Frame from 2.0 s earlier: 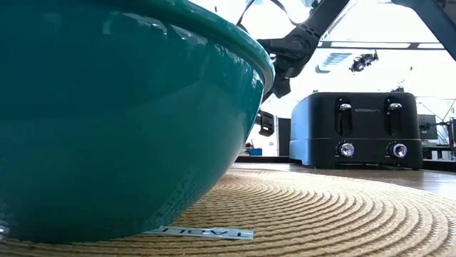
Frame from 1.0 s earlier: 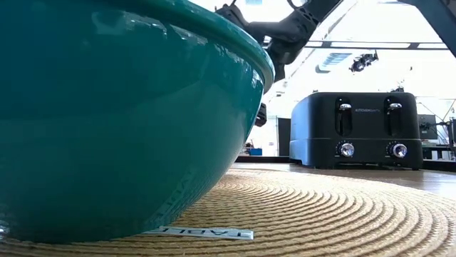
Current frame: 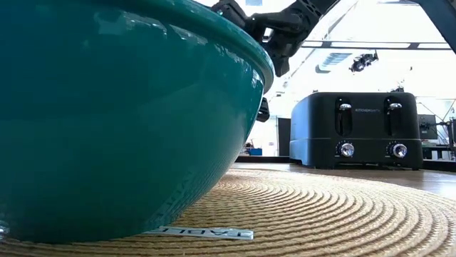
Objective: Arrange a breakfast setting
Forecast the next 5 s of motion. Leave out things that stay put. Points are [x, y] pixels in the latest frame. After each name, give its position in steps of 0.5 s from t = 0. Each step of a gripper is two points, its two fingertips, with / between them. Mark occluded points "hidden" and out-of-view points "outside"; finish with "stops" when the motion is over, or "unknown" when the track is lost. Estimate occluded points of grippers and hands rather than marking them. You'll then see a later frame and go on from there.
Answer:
bagel half: hidden hidden hidden hidden hidden hidden hidden hidden hidden [340, 92] [333, 80]
robot's right gripper: [201, 117]/[216, 122] [219, 106]/[234, 110] [254, 81]/[267, 84] [292, 75]/[304, 77] [319, 88]/[332, 86] [322, 103]/[334, 102] [323, 109]/[330, 108] [326, 110]/[329, 109] [328, 100]/[331, 100] [335, 82]/[338, 82] [334, 70]/[336, 70]

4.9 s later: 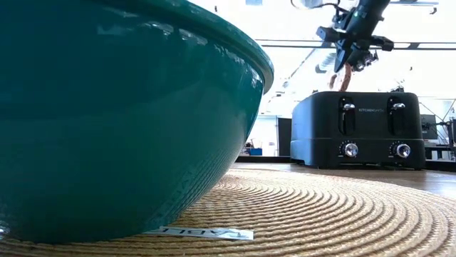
bagel half: [339, 81] [310, 73] [280, 69] [262, 71] hidden hidden hidden hidden hidden hidden hidden
robot's right gripper: [336, 73]/[338, 73] [313, 59]/[315, 60] [281, 54]/[283, 56] [242, 67]/[245, 70] [213, 83]/[216, 87] [199, 98]/[202, 103] [195, 107]/[198, 111] [189, 103]/[198, 115] [178, 111]/[191, 128] [185, 103]/[200, 122] [189, 109]/[203, 125]

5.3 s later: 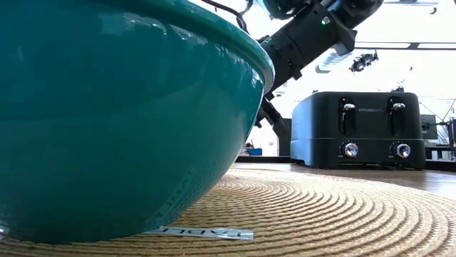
robot's right gripper: [190, 110]/[204, 126] [204, 87]/[218, 103] [259, 32]/[270, 53] outside/[354, 15] outside/[419, 1] outside outside outside outside outside outside

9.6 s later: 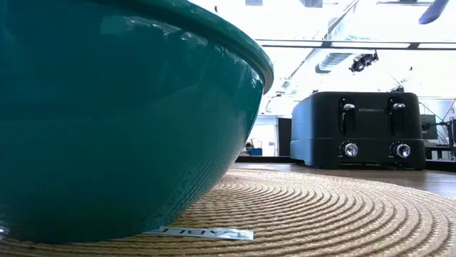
spoon with lavender handle: [438, 4] [384, 1] [358, 1] [357, 16] [370, 72] [376, 160] [361, 196] [359, 201] [353, 207] [359, 217] [358, 217]
robot's right gripper: outside outside outside [323, 6]/[323, 6] [317, 34]/[317, 34] [311, 75]/[311, 75] [298, 103]/[298, 103] [291, 129]/[291, 129] [294, 129]/[294, 132] [293, 118]/[293, 125] [265, 26]/[263, 33]

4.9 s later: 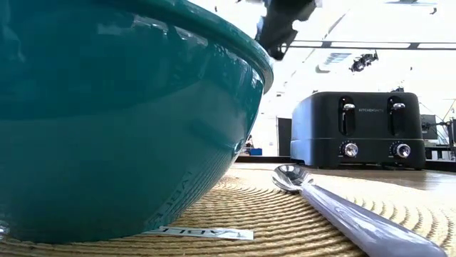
robot's left gripper: [155, 20]/[154, 15] [155, 20]/[154, 15] [155, 20]/[154, 15] [155, 20]/[154, 15] [155, 20]/[154, 15] [155, 20]/[154, 15] [155, 20]/[154, 15] [151, 13]/[150, 8] outside [124, 2]/outside [132, 36]/[131, 30]
robot's right gripper: [264, 41]/[262, 48] [305, 20]/[302, 25] [347, 31]/[344, 36] [371, 32]/[366, 37] [366, 28]/[362, 31] [350, 62]/[348, 65] [350, 74]/[348, 77] stops

